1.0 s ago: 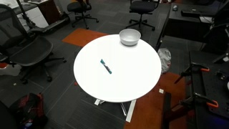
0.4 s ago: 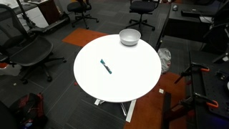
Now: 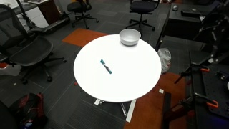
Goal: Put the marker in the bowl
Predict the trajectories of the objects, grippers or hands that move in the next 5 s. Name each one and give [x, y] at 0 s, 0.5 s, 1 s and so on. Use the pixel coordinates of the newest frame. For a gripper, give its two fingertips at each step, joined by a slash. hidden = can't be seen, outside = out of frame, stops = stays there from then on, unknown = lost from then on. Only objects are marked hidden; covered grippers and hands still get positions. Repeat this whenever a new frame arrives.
gripper: [195, 41]/[202, 63] [168, 45]/[165, 63] [146, 46]/[137, 61] [131, 49]/[118, 60] [121, 55]/[108, 64] [116, 59]/[104, 67] [114, 57]/[102, 64] [112, 58]/[101, 65] [110, 60]/[99, 67] [108, 62]/[100, 67] [105, 62]/[103, 64]

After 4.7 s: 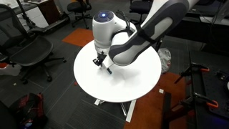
teal marker: [106, 67] [106, 66] [105, 55] [105, 43] [113, 30] [121, 26] [128, 26] [134, 25] [132, 30] [129, 36] [127, 38]
gripper: [106, 62]/[101, 65] [104, 62]/[102, 64] [101, 56]/[99, 57] [101, 38]/[99, 39] [111, 24]/[109, 25] [123, 18]/[121, 18] [131, 18]/[129, 19] [135, 21]/[133, 21] [134, 26]/[132, 26] [136, 27]/[128, 26] [135, 23]/[123, 22]

